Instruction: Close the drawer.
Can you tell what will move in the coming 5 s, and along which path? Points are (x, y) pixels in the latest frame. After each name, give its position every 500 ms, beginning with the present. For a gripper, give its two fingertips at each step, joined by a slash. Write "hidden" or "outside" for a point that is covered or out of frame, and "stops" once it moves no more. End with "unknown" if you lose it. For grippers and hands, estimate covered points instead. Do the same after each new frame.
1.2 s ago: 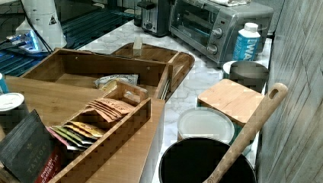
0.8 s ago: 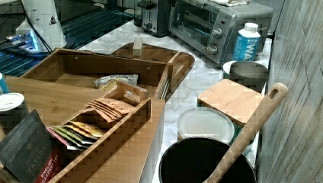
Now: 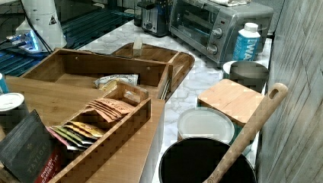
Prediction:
wooden drawer: (102, 78) (102, 78) (102, 78) (102, 78) (102, 79) (102, 79) (93, 92) (81, 107) (75, 117) hidden hidden
black robot gripper: (161, 14)/(163, 12) (153, 30)/(155, 28) (146, 45)/(147, 43) (140, 52)/(141, 50) (133, 58)/(135, 55) (125, 60)/(127, 58) (117, 70)/(119, 68) (109, 83)/(112, 80) (103, 91)/(106, 89) (101, 94)/(103, 91) (100, 95)/(103, 92)

